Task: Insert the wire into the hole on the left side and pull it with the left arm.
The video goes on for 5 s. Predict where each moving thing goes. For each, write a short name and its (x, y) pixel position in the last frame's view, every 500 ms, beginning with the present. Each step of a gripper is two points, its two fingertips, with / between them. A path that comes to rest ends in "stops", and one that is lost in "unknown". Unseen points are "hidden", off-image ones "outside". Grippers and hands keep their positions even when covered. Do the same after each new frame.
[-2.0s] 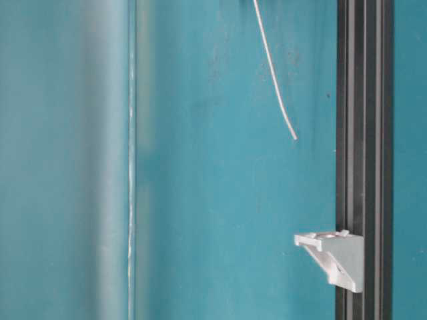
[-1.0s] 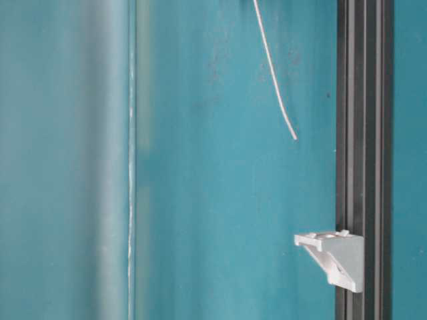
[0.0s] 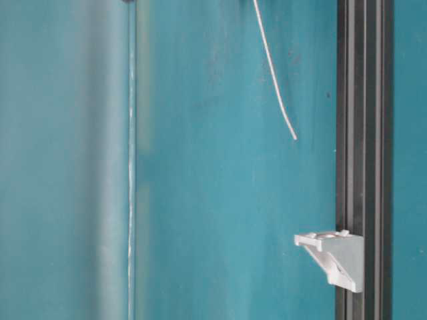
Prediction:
thin white wire: (273, 71) (273, 71) (273, 71) (273, 71) (269, 72) (262, 73) (248, 71) (210, 69) (167, 64) (122, 59) (153, 46)
right gripper: (129, 0)/(147, 0) (187, 32)/(213, 12) (220, 54)/(252, 39) (237, 71)/(271, 60) (243, 78)/(273, 71) (248, 81)/(267, 77) (246, 80)/(251, 78) (208, 75)/(213, 74) (164, 57)/(168, 56) (118, 37)/(123, 35) (153, 10)/(158, 9)

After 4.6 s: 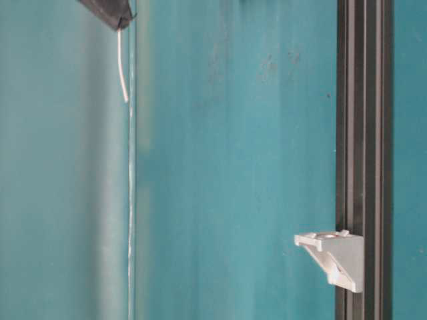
thin white wire: (120, 56) (161, 44) (216, 46) (265, 58) (307, 70) (324, 90) (326, 91) (332, 105) (334, 121) (331, 138) (331, 158)
right gripper: (117, 28)/(122, 27) (161, 5)/(167, 5) outside (269, 21)/(275, 20) (309, 39)/(316, 39) (323, 71)/(331, 70) (324, 73)/(332, 72) (330, 88)/(338, 87) (332, 106)/(340, 104) (328, 125)/(336, 123) (329, 146)/(336, 144)
left gripper: outside (137, 319)/(167, 319) outside outside (272, 304)/(320, 319) (279, 305)/(327, 319) (284, 303)/(332, 319) stops

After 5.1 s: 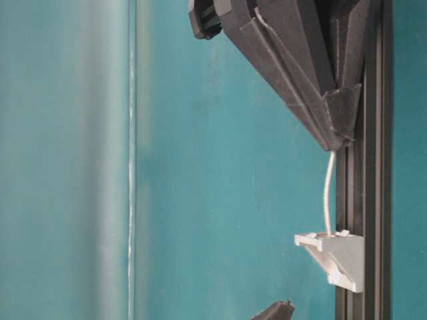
thin white wire: (332, 162) (332, 171) (334, 183) (337, 198) (337, 216) (335, 231) (334, 235) stops
right gripper: (330, 150)/(337, 149) (330, 160)/(338, 158) (332, 172)/(340, 171) (334, 189)/(342, 188) (334, 210)/(342, 209) (333, 225)/(341, 225) (333, 229)/(341, 229) (333, 229)/(341, 229) (333, 229)/(341, 229) (333, 229)/(341, 229) (331, 220)/(376, 225)
left gripper: (286, 303)/(334, 319) (286, 303)/(334, 319) (286, 303)/(334, 319) (287, 303)/(335, 319) (287, 303)/(335, 319) (294, 300)/(344, 319) (293, 296)/(349, 319) (295, 283)/(355, 319) (303, 284)/(350, 315) (320, 300)/(330, 302) (321, 300)/(330, 301)

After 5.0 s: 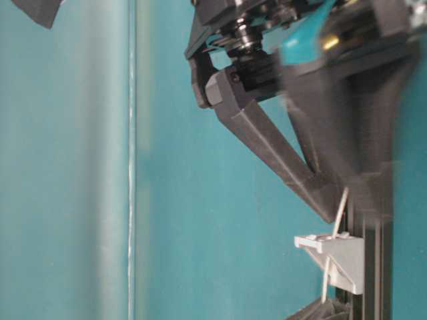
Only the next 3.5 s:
thin white wire: (334, 235) (338, 227) (335, 227) (336, 227) (337, 227) (338, 227) (358, 181) (358, 181)
right gripper: (331, 219)/(377, 225) (327, 205)/(408, 211) (327, 204)/(408, 210) (327, 204)/(408, 210) (327, 204)/(408, 210) (327, 204)/(408, 210) (260, 191)/(331, 193) (242, 191)/(302, 197)

